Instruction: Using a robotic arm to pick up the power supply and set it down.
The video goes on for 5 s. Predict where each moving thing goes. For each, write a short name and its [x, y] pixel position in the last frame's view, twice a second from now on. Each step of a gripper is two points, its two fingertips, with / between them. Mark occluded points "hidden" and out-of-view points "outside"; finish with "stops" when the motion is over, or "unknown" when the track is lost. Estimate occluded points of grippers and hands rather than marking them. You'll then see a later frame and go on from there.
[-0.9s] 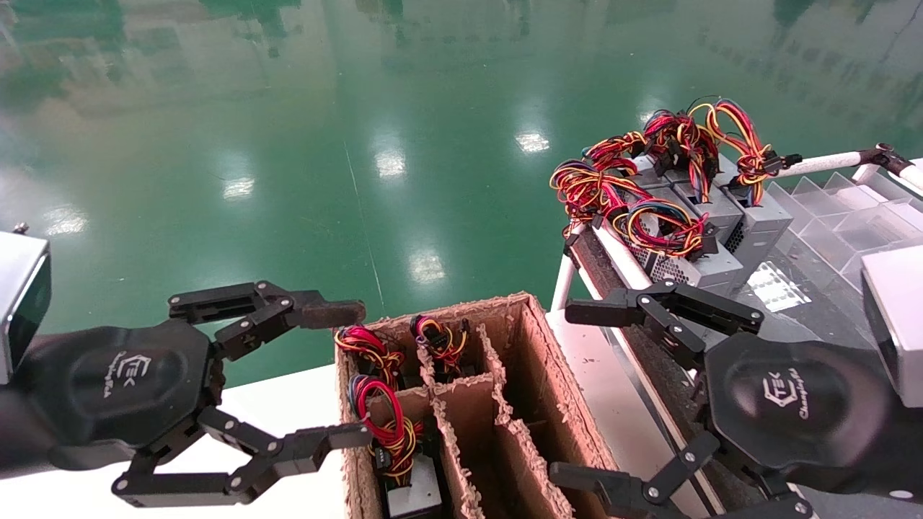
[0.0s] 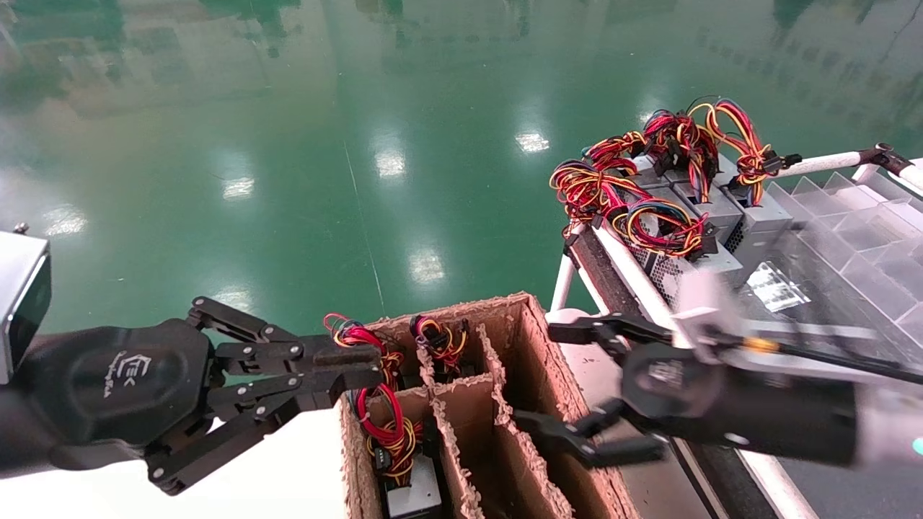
grey power supply with coloured cables: [407, 473] [407, 473] [407, 473] [407, 473] [407, 473] [408, 473] [408, 463] [432, 411] [528, 314] [700, 240] [825, 273]
robot's left gripper: [381, 382]/[380, 354] [382, 372]/[381, 364] [381, 377]/[381, 359] [376, 403]/[376, 336] [360, 440]/[362, 311] [350, 457]/[354, 301] stops
robot's right gripper: [515, 418]/[538, 346] [424, 412]/[454, 354] [356, 437]/[390, 374] [343, 445]/[375, 386] [346, 438]/[368, 399] [351, 429]/[359, 414] [367, 410]/[370, 404] [418, 317]/[421, 312] [560, 166]/[562, 162] [730, 91]/[731, 89] [886, 124]/[888, 123]

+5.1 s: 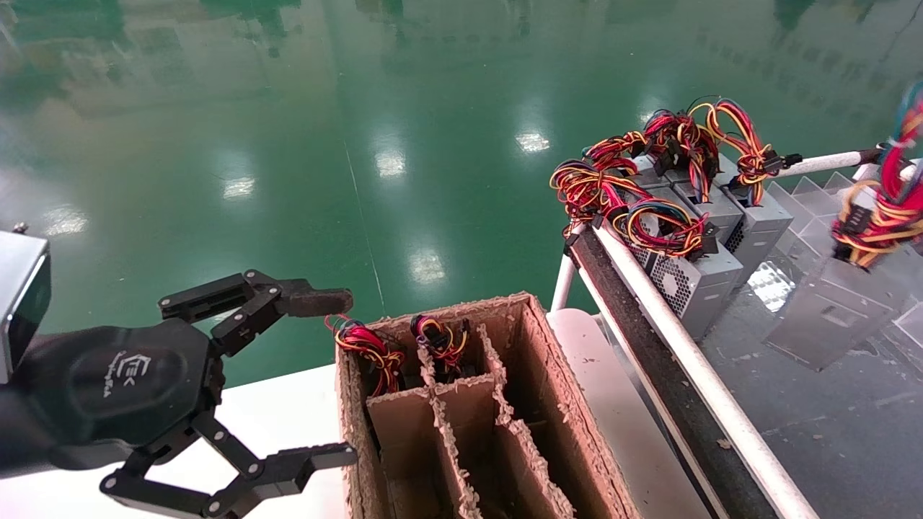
grey power supply with coloured cables: [849, 280] [808, 314] [790, 303] [764, 285] [733, 265] stops
robot's right gripper: [904, 136]/[906, 135] [887, 178]/[889, 178] [848, 184]/[851, 184] [801, 164]/[804, 164] [745, 151]/[748, 151] [724, 157]/[728, 157] [728, 157]/[736, 155] [740, 138]/[763, 133] [737, 125]/[765, 106] [694, 173]/[722, 135] [647, 239]/[670, 182]

